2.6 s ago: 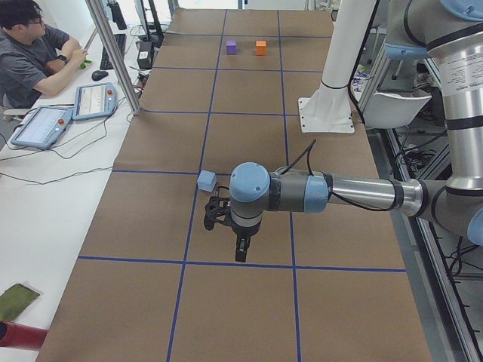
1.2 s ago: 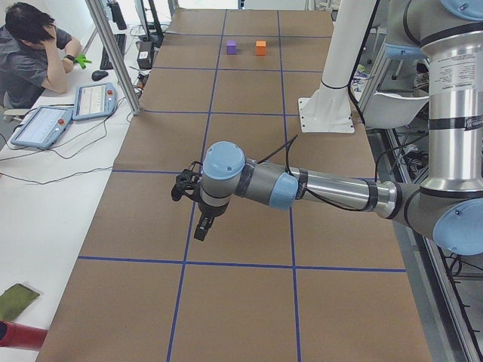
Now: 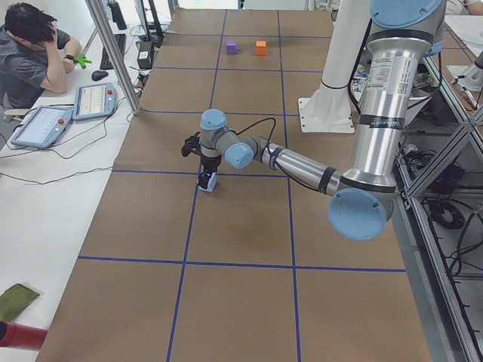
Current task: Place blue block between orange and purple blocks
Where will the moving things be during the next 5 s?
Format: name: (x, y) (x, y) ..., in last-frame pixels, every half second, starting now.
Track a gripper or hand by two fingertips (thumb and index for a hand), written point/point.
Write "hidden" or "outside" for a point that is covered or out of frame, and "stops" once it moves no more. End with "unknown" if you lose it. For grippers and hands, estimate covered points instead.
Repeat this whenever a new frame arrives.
light blue block: (207, 181) (208, 180) (208, 179) (212, 172) (222, 145) (232, 119) (236, 107) stops
hand on the left: (50, 32)/(50, 25) (48, 30)/(46, 23) (46, 29)/(43, 21) (44, 29)/(40, 21) (43, 31)/(40, 25) (41, 34)/(39, 29) (44, 37)/(42, 33) (49, 40)/(46, 36) (50, 41)/(45, 37) (49, 41)/(44, 38) (48, 39)/(42, 35)
robot's left gripper: (205, 187)/(214, 172) (201, 185)/(210, 170) (204, 189)/(212, 175) (212, 180)/(216, 170) (215, 145)/(216, 135) (235, 116)/(235, 108) (237, 112)/(236, 104) (236, 114)/(235, 104) (229, 110)/(231, 99) (205, 143)/(213, 129) (182, 199)/(195, 181)
robot's right gripper: (242, 9)/(241, 2) (242, 9)/(241, 2) (242, 9)/(241, 2) (242, 9)/(241, 2) (242, 9)/(241, 2) (242, 9)/(241, 2) (242, 9)/(241, 2) (242, 9)/(241, 2) (240, 10)/(238, 4) (233, 20)/(230, 15) (228, 44)/(226, 39)

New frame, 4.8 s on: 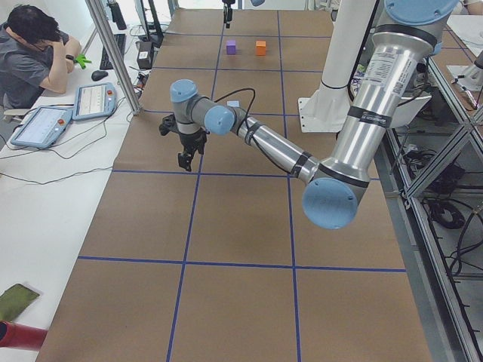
light blue block: (233, 109) (233, 109) (233, 109) (233, 109) (233, 109) (233, 108) (233, 84) (232, 61) (234, 48) (237, 42) (240, 40)
hand on the left: (49, 41)/(43, 38) (46, 36)/(40, 30) (43, 30)/(38, 22) (39, 28)/(32, 19) (35, 29)/(25, 20) stops
robot's left gripper: (188, 175)/(200, 159) (185, 231)/(198, 209) (203, 284)/(214, 256) (222, 297)/(232, 267) (227, 297)/(236, 267) (227, 297)/(236, 267) (227, 297)/(236, 268) (229, 297)/(237, 267) (227, 295)/(236, 265) stops
robot's right gripper: (228, 32)/(226, 27) (233, 65)/(232, 59) (233, 90)/(232, 81) (232, 106)/(230, 95) (235, 113)/(233, 102) (235, 116)/(234, 107) (233, 101)/(233, 95) (232, 64)/(231, 59) (237, 42)/(237, 37) (241, 41)/(241, 36) (240, 44)/(241, 41)

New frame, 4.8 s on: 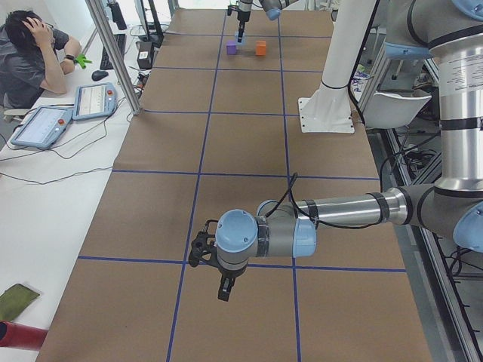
light blue block: (239, 38) (241, 42) (243, 46) stops
hand on the left: (32, 30)/(23, 21) (30, 30)/(21, 21) (29, 31)/(20, 21) (32, 41)/(26, 34) (39, 60)/(39, 59) (45, 78)/(51, 81) outside outside outside outside outside
hand on the right: (60, 64)/(59, 69) (60, 64)/(59, 69) (60, 64)/(59, 69) (58, 65)/(58, 70) (54, 66)/(56, 71) (50, 66)/(54, 72) outside outside outside outside outside
robot's left gripper: (226, 292)/(234, 263) (225, 291)/(234, 262) (225, 291)/(234, 262) (225, 291)/(234, 262) (225, 291)/(234, 262) (225, 291)/(234, 262) (222, 290)/(232, 261) (222, 281)/(232, 252) (223, 270)/(231, 242) (220, 261)/(228, 233) (221, 260)/(229, 232)
robot's right gripper: (240, 43)/(241, 39) (241, 48)/(243, 44) (244, 52)/(245, 48) (244, 51)/(245, 44) (241, 39)/(241, 32) (241, 15)/(239, 8) (246, 5)/outside stops

